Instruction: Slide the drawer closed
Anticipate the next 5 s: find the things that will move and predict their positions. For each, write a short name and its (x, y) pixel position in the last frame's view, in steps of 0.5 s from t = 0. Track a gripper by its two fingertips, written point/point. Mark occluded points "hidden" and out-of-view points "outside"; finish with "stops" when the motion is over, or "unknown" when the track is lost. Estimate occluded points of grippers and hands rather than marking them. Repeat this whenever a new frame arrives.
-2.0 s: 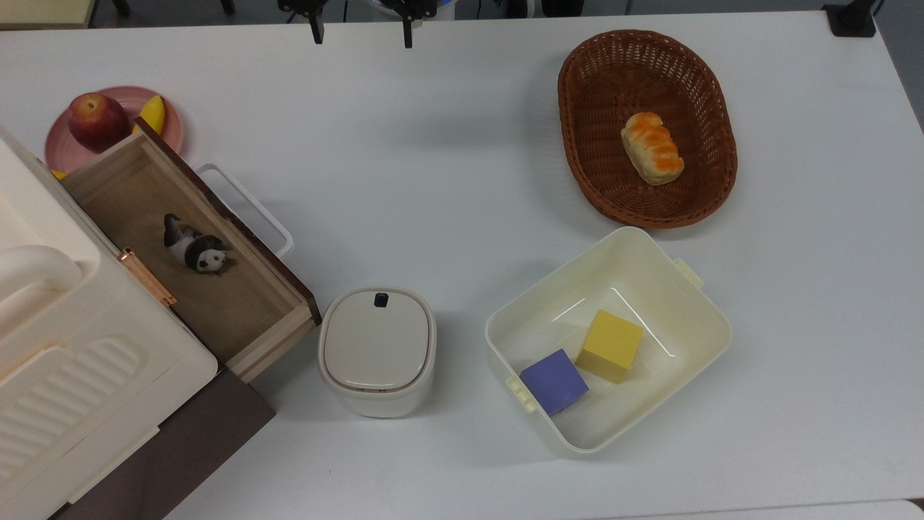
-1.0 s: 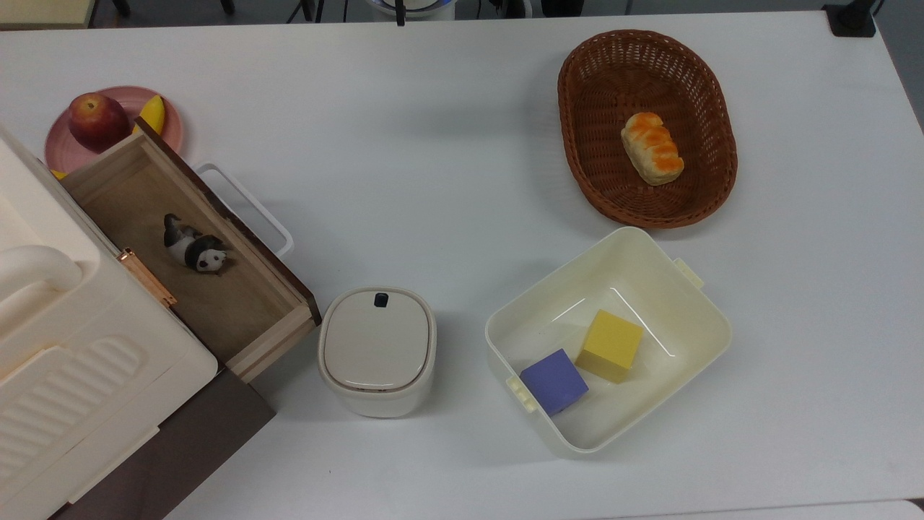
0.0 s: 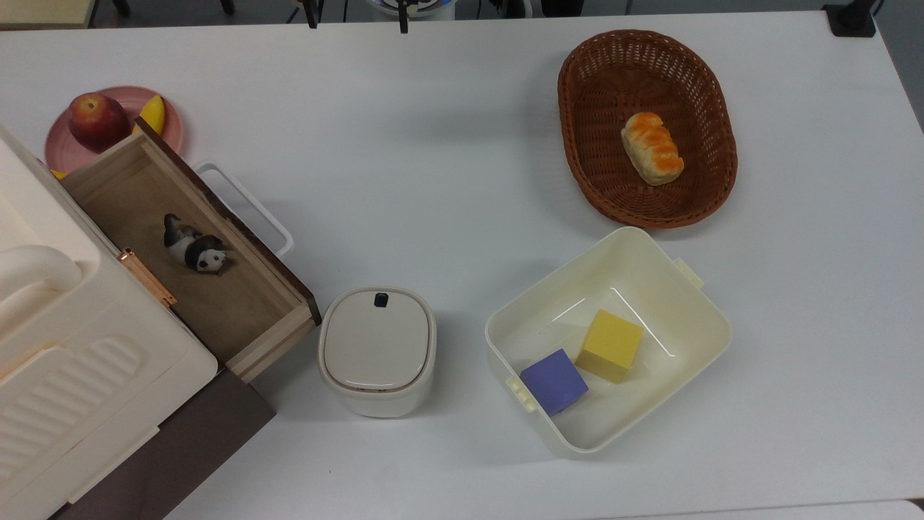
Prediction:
wooden drawer with white handle: (180, 259) (180, 259) (180, 259) (180, 259) (180, 259) (180, 259) (180, 259) (180, 259) (180, 259) (169, 266) (148, 281)
gripper: (319, 23)/(402, 27) (323, 29)/(405, 32) (327, 32)/(403, 35) (364, 42)/(370, 42) (374, 50)/(375, 50) (347, 126)/(348, 126) (307, 185)/(307, 186) (278, 200)/(278, 200) (271, 204)/(272, 204) (263, 209)/(263, 209) (240, 226)/(240, 227)

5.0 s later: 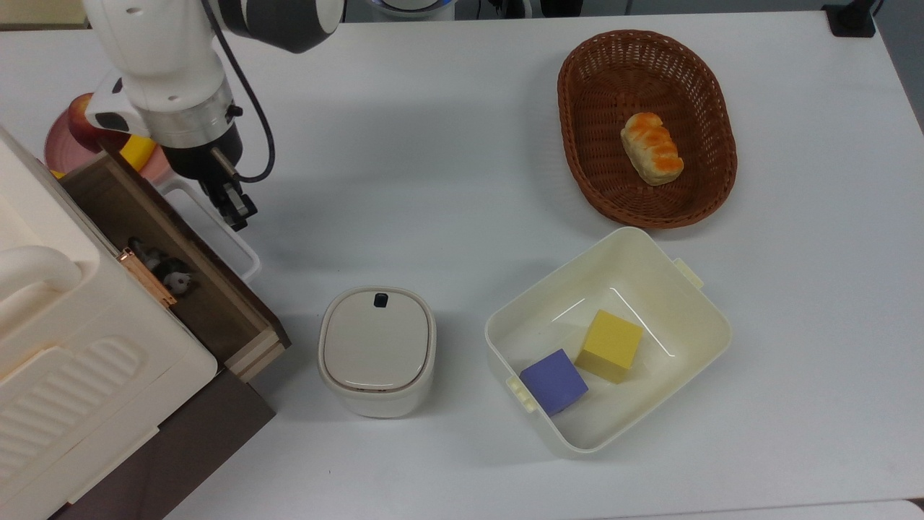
wooden drawer with white handle: (147, 282) (124, 299) (103, 313) (98, 317) stops
gripper: (239, 227)/(239, 227) (214, 242)/(215, 243) (196, 254)/(196, 254) (190, 258)/(190, 258) (193, 260)/(194, 260) (348, 280)/(349, 280) (412, 178)/(417, 179) (389, 68)/(462, 63) (324, 39)/(408, 34) (320, 23)/(404, 18) (323, 26)/(407, 21)

